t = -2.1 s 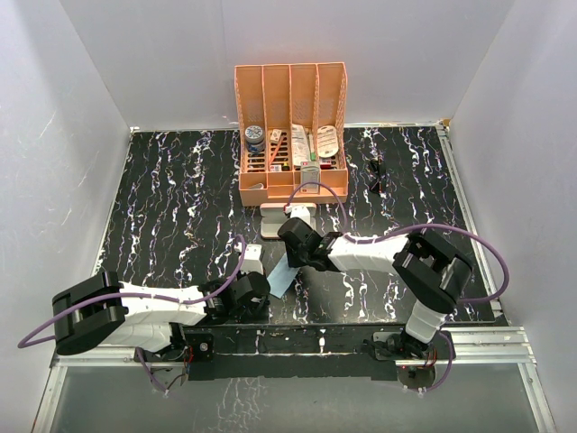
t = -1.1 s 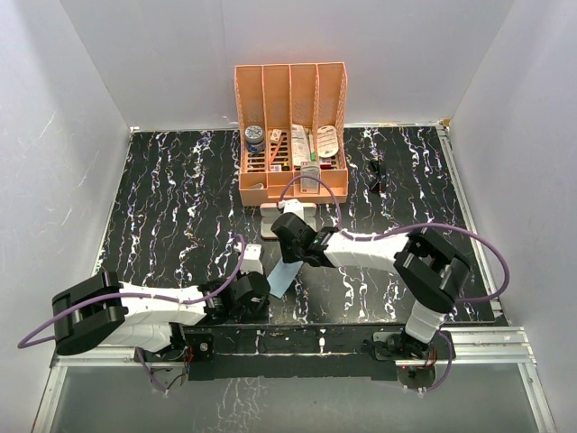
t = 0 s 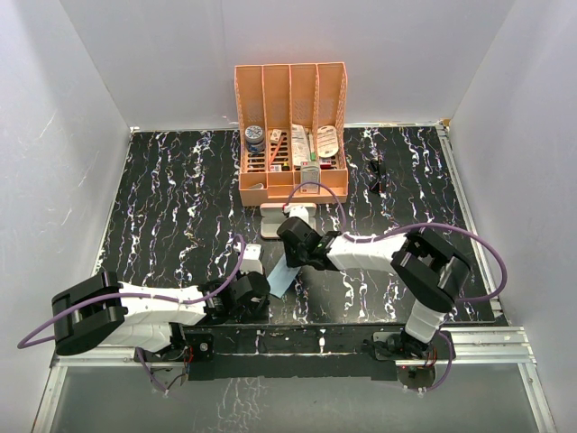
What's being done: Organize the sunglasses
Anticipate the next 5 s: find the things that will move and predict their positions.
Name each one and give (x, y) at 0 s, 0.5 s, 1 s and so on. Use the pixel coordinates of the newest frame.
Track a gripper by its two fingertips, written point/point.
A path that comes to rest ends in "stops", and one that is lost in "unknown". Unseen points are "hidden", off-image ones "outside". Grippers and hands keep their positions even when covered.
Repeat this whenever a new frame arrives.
light blue cleaning cloth: (285, 274) (285, 274) (284, 274) (285, 274) (285, 274) (285, 275) (286, 277) (286, 281) (286, 286) (284, 295) (284, 295)
robot's left gripper: (268, 286)/(269, 287) (267, 287)/(268, 287) (263, 282)/(272, 284) (267, 278)/(268, 279) (259, 277)/(260, 277) (264, 280)/(265, 280) (269, 285)/(271, 285) (274, 294)/(276, 294) (284, 301)/(285, 301) (273, 298)/(274, 298) (275, 288)/(276, 289)
robot's right gripper: (289, 258)/(290, 258) (293, 257)/(294, 257) (300, 271)/(302, 271) (310, 271)/(311, 271) (313, 274)/(315, 274) (314, 274)/(316, 274) (315, 272)/(316, 272) (315, 271)/(317, 271) (319, 275)/(320, 274) stops

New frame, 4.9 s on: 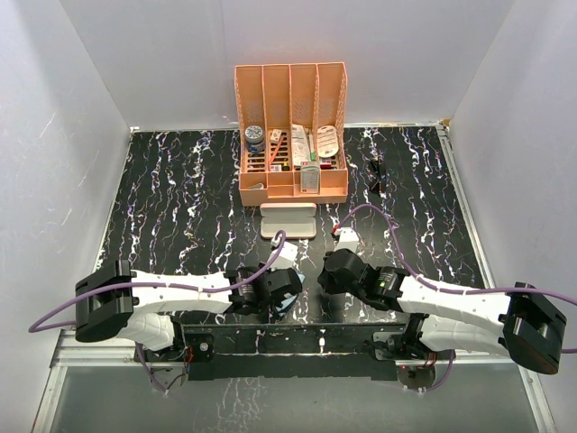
light blue cleaning cloth: (284, 295) (284, 295) (284, 295) (284, 295) (284, 295) (284, 295) (282, 293) (280, 289) (278, 282) (277, 275) (278, 272)
robot's left gripper: (275, 288)/(276, 289) (265, 297)/(274, 300) (260, 294)/(274, 299) (274, 279)/(284, 284) (275, 267)/(289, 276) (278, 274)/(289, 282) (287, 276)/(288, 277) (275, 274)/(277, 274) (262, 273)/(263, 273) (266, 260)/(267, 259) (265, 259)/(268, 257)

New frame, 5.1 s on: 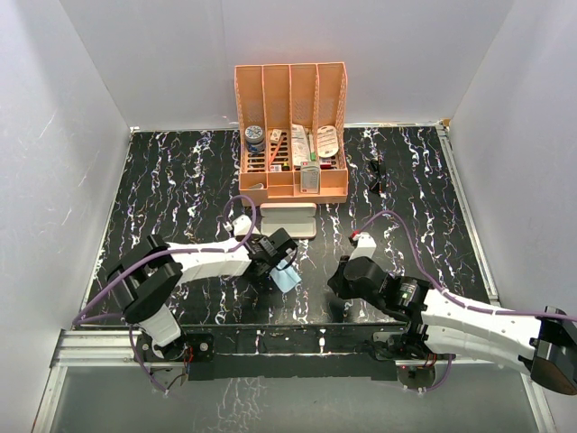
light blue cleaning cloth: (279, 272) (280, 272) (281, 274) (283, 275) (283, 276) (281, 276) (281, 276) (282, 276) (283, 276) (284, 277) (296, 284)
robot's left gripper: (263, 262)/(268, 258) (249, 271)/(269, 259) (241, 275)/(268, 262) (245, 273)/(274, 259) (243, 276)/(272, 262) (243, 276)/(272, 262) (243, 276)/(272, 262) (242, 274)/(270, 260) (240, 267)/(269, 253) (235, 260)/(264, 246) (234, 261)/(263, 248)
robot's right gripper: (329, 281)/(331, 281) (327, 281)/(328, 281) (326, 282)/(328, 282) (326, 282)/(328, 282) (312, 284)/(313, 284) (284, 274)/(285, 274) (279, 279)/(280, 279) (278, 280)/(279, 279) (278, 280)/(279, 279) (285, 283)/(286, 283) (297, 289)/(298, 289)

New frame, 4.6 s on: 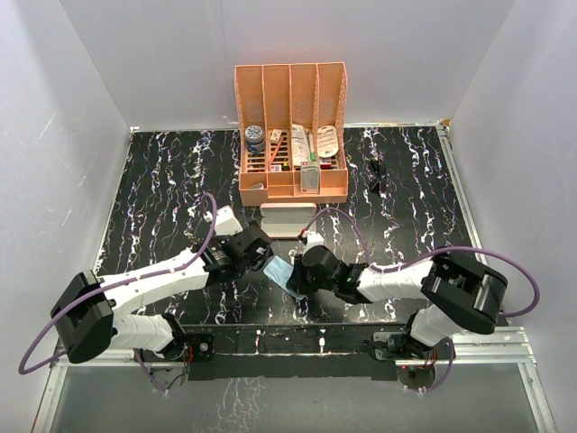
light blue cleaning cloth: (286, 278) (299, 286) (306, 290) (307, 290) (307, 290) (307, 290) (306, 285) stops
robot's left gripper: (235, 260)/(264, 246) (233, 261)/(263, 248) (239, 261)/(269, 252) (245, 265)/(275, 262) (247, 267)/(276, 267) (248, 267)/(277, 267) (247, 267)/(277, 266) (249, 267)/(276, 266) (259, 283)/(284, 282) (272, 286)/(293, 284) (271, 286)/(290, 283)
robot's right gripper: (287, 284)/(288, 284) (300, 291)/(301, 291) (311, 295)/(312, 295) (306, 282)/(308, 282) (319, 289)/(320, 289) (326, 290)/(327, 290) (323, 280)/(324, 280) (324, 275)/(326, 275) (324, 270)/(327, 270) (333, 273)/(336, 273) (334, 274)/(337, 274)

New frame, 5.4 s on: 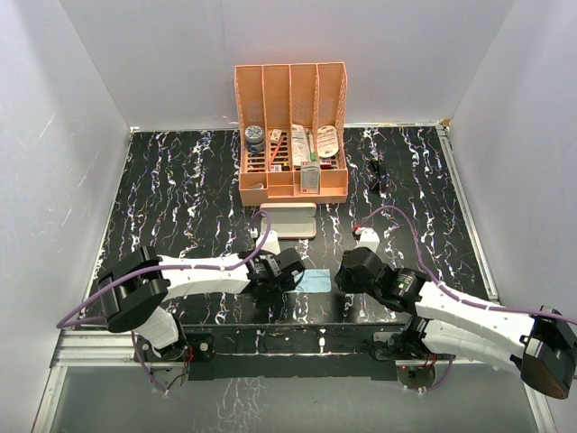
robot's left gripper: (268, 286)/(286, 283) (266, 286)/(283, 283) (260, 287)/(277, 285) (293, 278)/(295, 278) (303, 276)/(304, 276) (300, 280)/(301, 280) (290, 281)/(292, 281) (283, 284)/(285, 284) (265, 287)/(266, 287) (270, 286)/(272, 286) (267, 289)/(279, 287)
robot's right gripper: (336, 278)/(339, 278) (336, 278)/(339, 278) (336, 277)/(338, 277) (332, 278)/(333, 278) (320, 281)/(321, 281) (316, 283)/(317, 283) (317, 283)/(318, 283) (316, 283)/(317, 283) (316, 283)/(317, 283) (316, 283)/(317, 283) (314, 277)/(316, 277)

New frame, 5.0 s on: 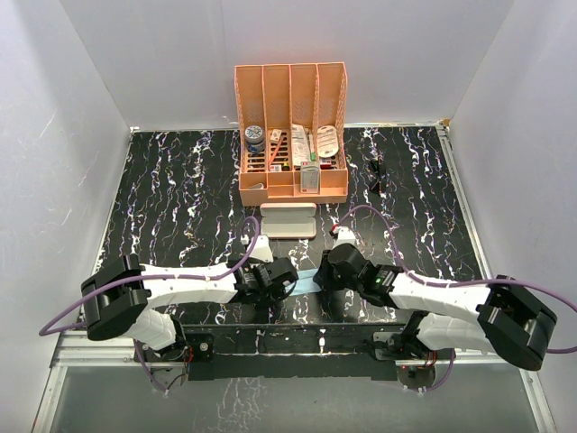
robot's left gripper: (267, 289)/(279, 287) (270, 291)/(278, 289) (269, 291)/(276, 290) (270, 292)/(276, 290) (273, 292)/(278, 291) (277, 291)/(278, 291) (278, 291)/(279, 290) (283, 290)/(284, 290) stops
robot's right gripper: (314, 278)/(317, 277) (314, 271)/(317, 271) (316, 271)/(319, 271) (318, 270)/(320, 270) (321, 268)/(324, 268) (323, 269)/(326, 268) (325, 280)/(329, 279) (320, 280)/(326, 279) (326, 282)/(331, 281) stops

